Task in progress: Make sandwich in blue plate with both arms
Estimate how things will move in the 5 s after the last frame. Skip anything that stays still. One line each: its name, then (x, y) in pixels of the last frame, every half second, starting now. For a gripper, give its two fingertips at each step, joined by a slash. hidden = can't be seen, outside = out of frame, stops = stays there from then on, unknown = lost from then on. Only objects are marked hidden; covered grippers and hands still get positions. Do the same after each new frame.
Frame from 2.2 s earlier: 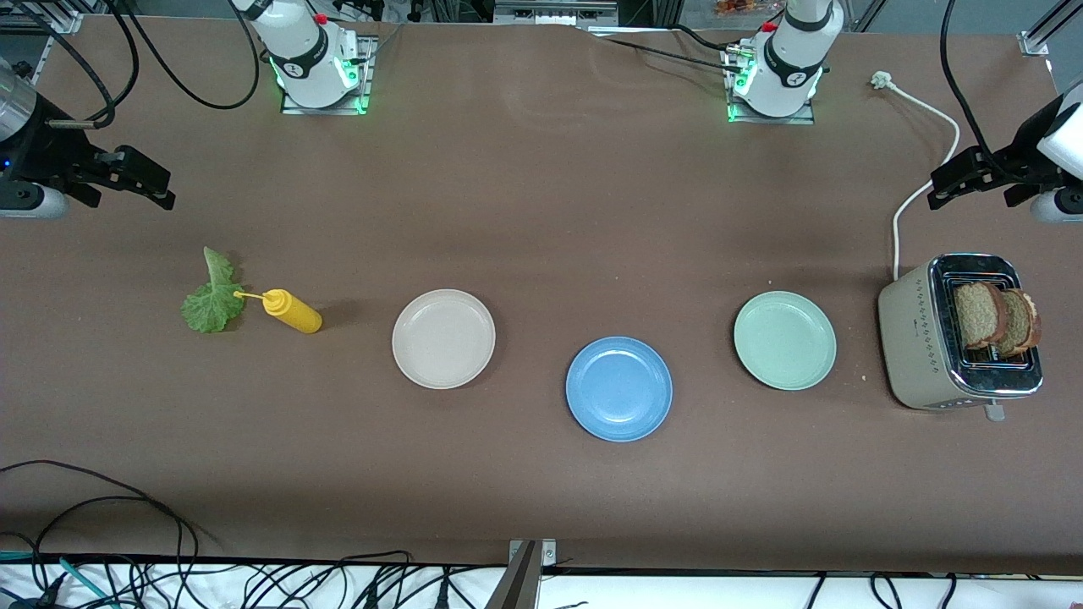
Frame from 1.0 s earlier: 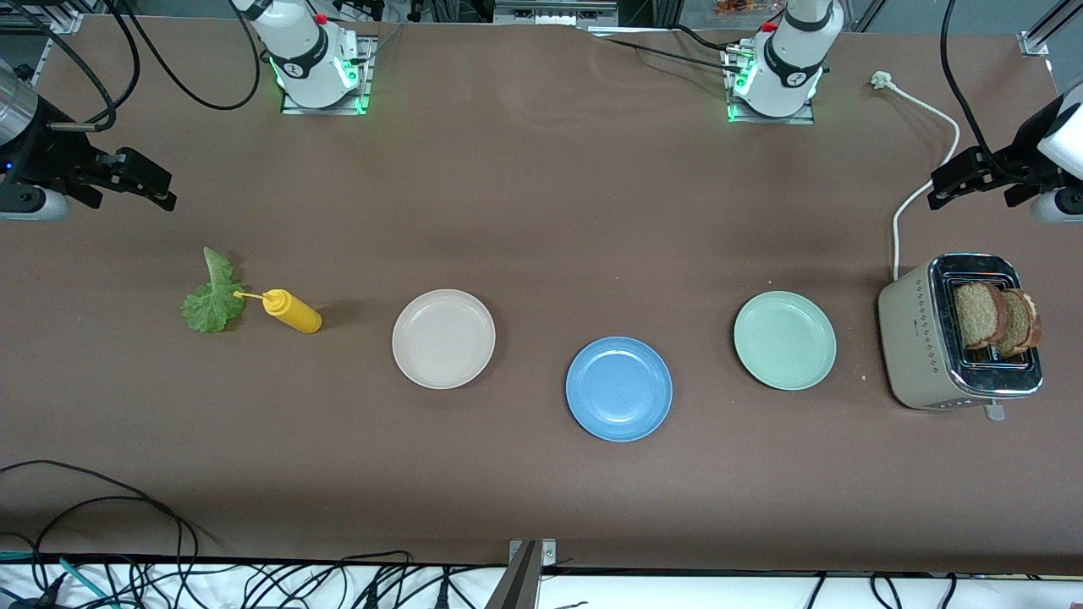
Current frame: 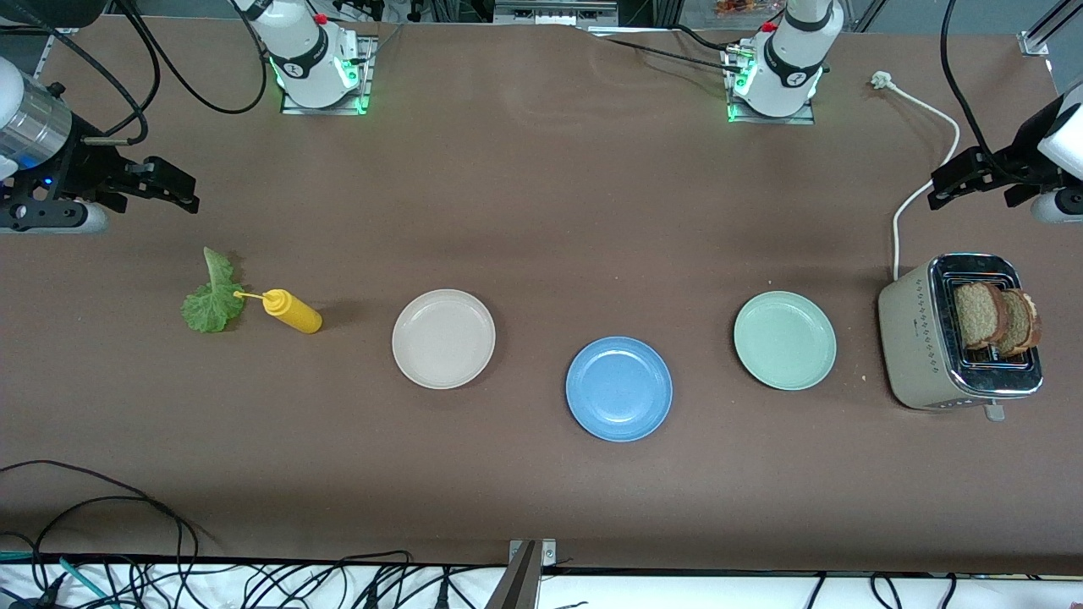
robot's left gripper: (933, 202)/(1004, 200) (934, 202)/(1005, 200) (935, 202)/(1006, 200) (935, 202)/(1005, 200) (934, 202)/(1005, 199) (946, 204)/(1016, 200) (960, 212)/(1028, 205) (958, 235)/(1022, 227) (969, 254)/(1030, 247) (973, 278)/(1030, 277) (959, 305)/(1014, 306)

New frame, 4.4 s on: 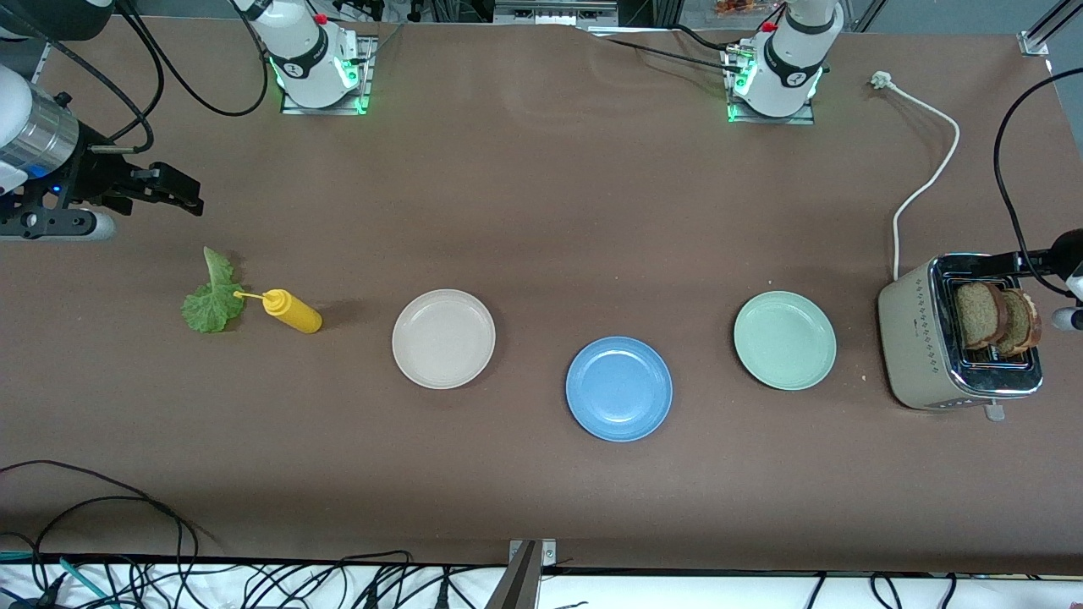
bread slice: (975, 316) (975, 316) (975, 316) (973, 316) (975, 314) (999, 300) (998, 293) (965, 295) (933, 296) (793, 310) (672, 320)
robot's left gripper: (975, 271)/(1033, 269) (960, 304)/(1015, 306) (958, 305)/(1012, 307) (961, 306)/(1000, 308) (976, 307)/(983, 308) (1002, 299)/(1009, 299) (1048, 261)/(1054, 262) (1030, 266)/(1036, 267) (963, 277)/(968, 278) (809, 292)/(813, 293) (688, 302)/(692, 303)

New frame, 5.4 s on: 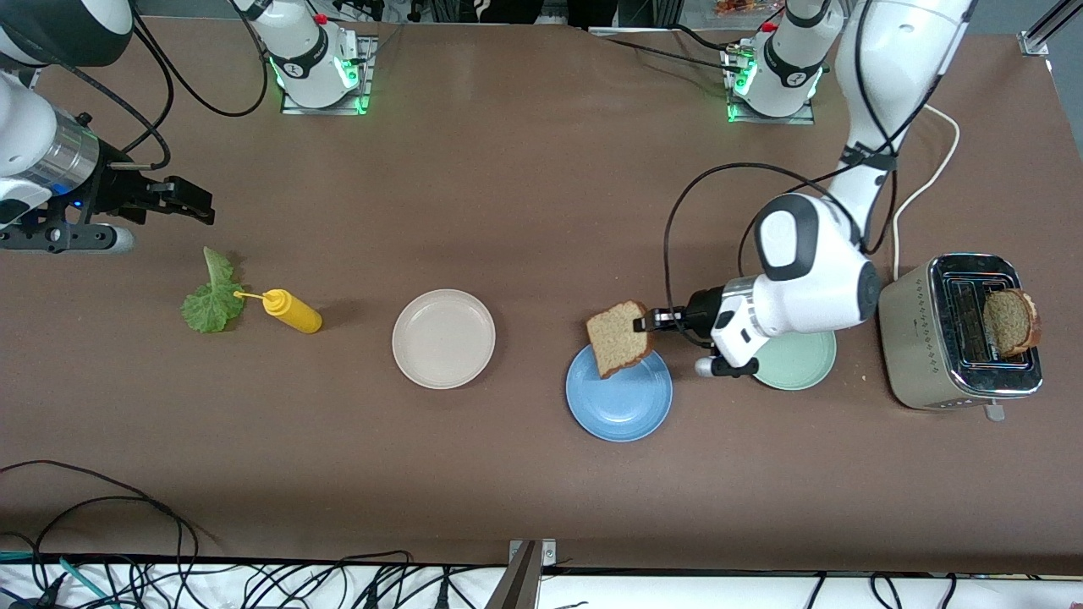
bread slice: (619, 338) (611, 361) (608, 368) (615, 373) (622, 379) (621, 380) (607, 375) stops
robot's left gripper: (635, 325)/(637, 325) (626, 346)/(629, 346) (626, 354)/(629, 355) (629, 358)/(632, 359) (642, 366)/(645, 367) (633, 364)/(636, 364) (623, 362)/(627, 363) (631, 368)/(656, 374) (678, 384)/(708, 389) (806, 334)/(849, 348) (903, 259)/(963, 270)
robot's right gripper: (145, 218)/(208, 218) (147, 215)/(210, 216) (147, 215)/(210, 216) (145, 215)/(209, 216) (141, 220)/(205, 222) (138, 223)/(200, 224) (139, 230)/(199, 229) (136, 228)/(195, 228) (137, 225)/(195, 224) (116, 244)/(173, 243) (143, 264)/(194, 263)

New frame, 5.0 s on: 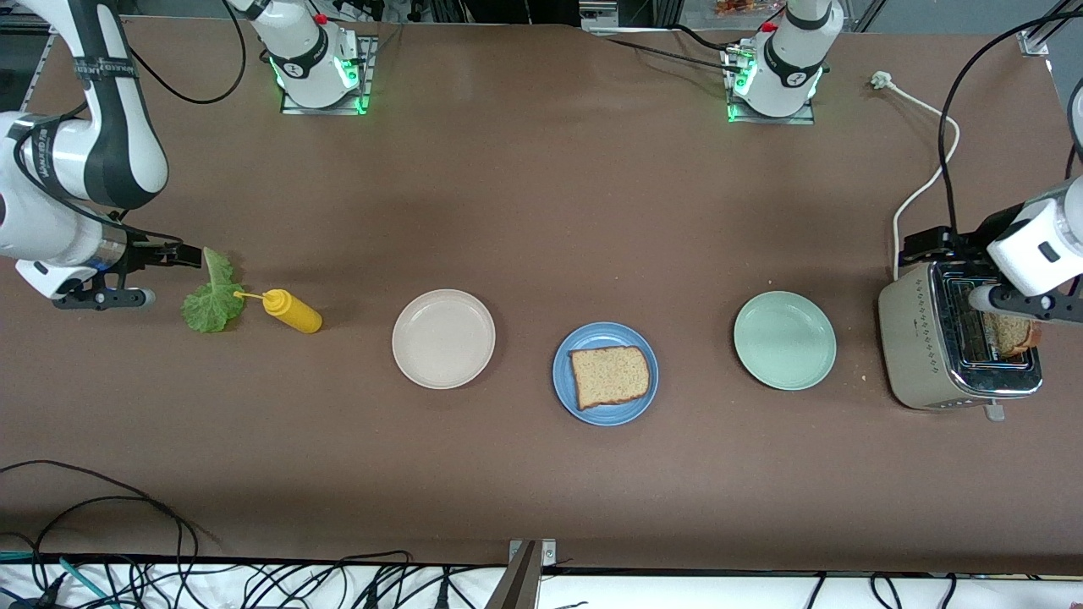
green lettuce leaf: (213, 296) (213, 296) (213, 296) (213, 296) (213, 296) (207, 297) (186, 295) (165, 293) (152, 292) (187, 300) (314, 317)
robot's left gripper: (902, 260)/(961, 270) (923, 241)/(988, 250) (914, 232)/(979, 236) (907, 230)/(972, 233) (932, 221)/(1002, 220) (932, 218)/(1003, 213) stops
robot's right gripper: (142, 264)/(194, 263) (156, 274)/(205, 273) (170, 288)/(217, 287) (185, 287)/(230, 287) (196, 290)/(238, 291) (200, 297)/(232, 298) (209, 303)/(217, 303) (181, 308)/(184, 308) (146, 288)/(150, 287) (171, 291)/(176, 290) (288, 300)/(293, 299)

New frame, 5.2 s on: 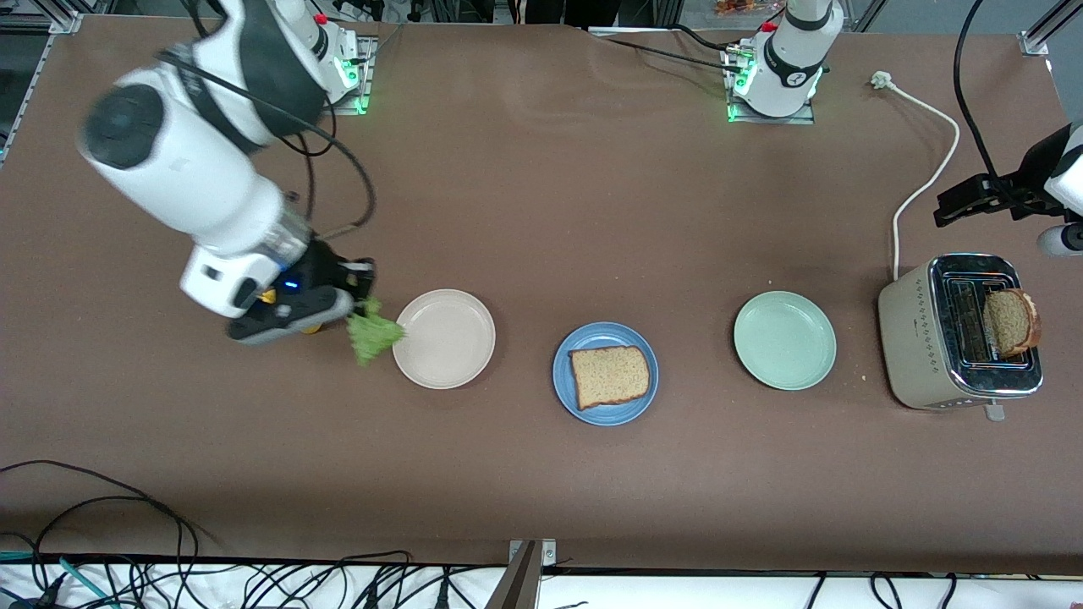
green lettuce leaf: (367, 325) (489, 343) (587, 357) (612, 361) (611, 365) (610, 367) (606, 372) (598, 377) stops
robot's right gripper: (353, 314)/(358, 313) (494, 345)/(498, 343) (577, 351)/(581, 349) (604, 356)/(608, 354) (603, 363)/(606, 362) (601, 364)/(606, 361) (595, 365)/(619, 350) (591, 367)/(622, 347) (578, 376)/(613, 355) (484, 373)/(534, 347) (365, 345)/(420, 315)

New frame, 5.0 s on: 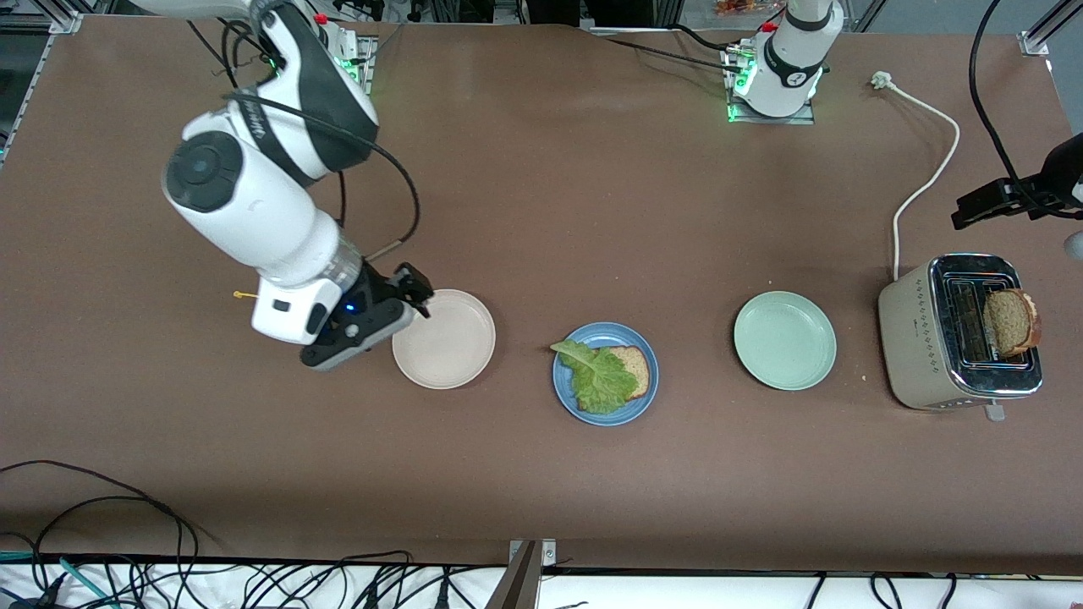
robot's right gripper: (368, 346)/(423, 315) (235, 316)/(292, 286) (190, 319)/(237, 283) (215, 331)/(246, 289) (235, 325)/(257, 283) (243, 314)/(259, 271) (253, 316)/(267, 273) (266, 318)/(276, 273) (261, 319)/(269, 274) (274, 320)/(279, 274) (278, 324)/(283, 278)

